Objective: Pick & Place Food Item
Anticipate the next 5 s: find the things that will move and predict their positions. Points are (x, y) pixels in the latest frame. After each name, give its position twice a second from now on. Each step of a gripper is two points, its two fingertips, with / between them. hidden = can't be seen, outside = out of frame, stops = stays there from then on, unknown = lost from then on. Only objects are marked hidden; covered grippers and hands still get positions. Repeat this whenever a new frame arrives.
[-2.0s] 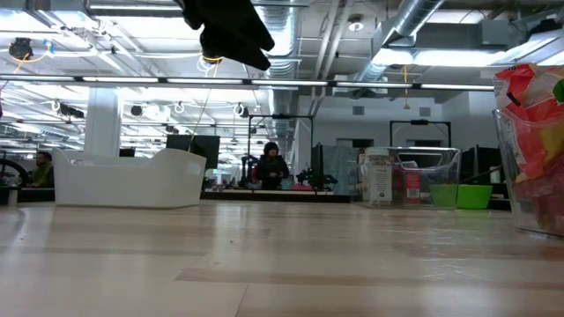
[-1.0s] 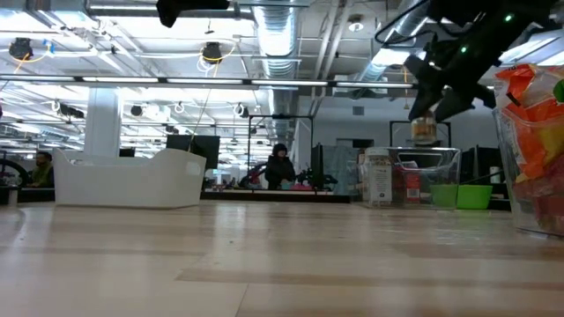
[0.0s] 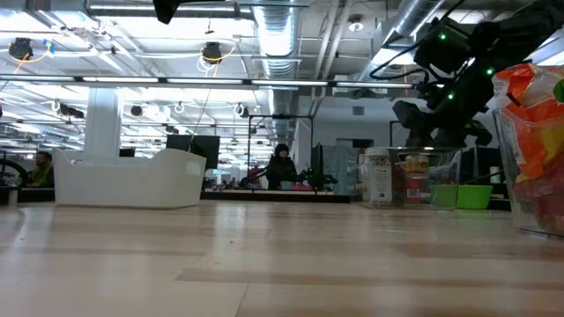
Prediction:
small jar with orange label: (416, 164) (423, 165) (423, 166) (423, 167) (418, 176) (415, 187) (423, 189) (431, 191) stops
robot's left gripper: outside outside outside outside outside outside outside (189, 12)/(189, 0) (212, 42)/(212, 37) (199, 37)/(199, 37) (168, 66)/(168, 66)
robot's right gripper: (405, 155)/(419, 158) (410, 156)/(425, 159) (411, 159)/(425, 161) (410, 160)/(424, 162) (408, 160)/(423, 162) (402, 155)/(425, 160) (406, 87)/(423, 106) (446, 10)/(440, 39) (446, 10)/(446, 11) (440, 20)/(440, 20) (438, 25)/(438, 25)

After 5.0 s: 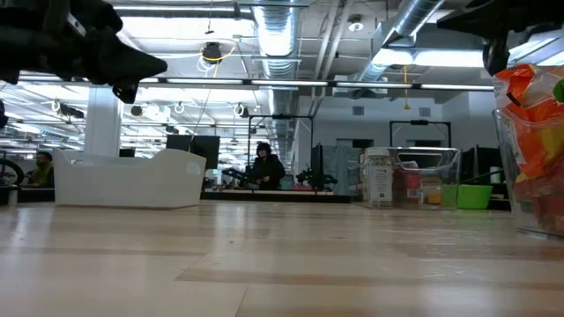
robot's left gripper: (168, 66)/(168, 66) (152, 73)/(152, 73) (145, 70)/(145, 70) (149, 75)/(149, 75) (151, 87)/(151, 87) (151, 95)/(151, 95) stops
robot's right gripper: (438, 25)/(438, 25) (437, 27)/(437, 27) (437, 27)/(437, 27) (437, 23)/(437, 23) (468, 0)/(468, 0) (471, 50)/(471, 50) (444, 87)/(444, 87) stops

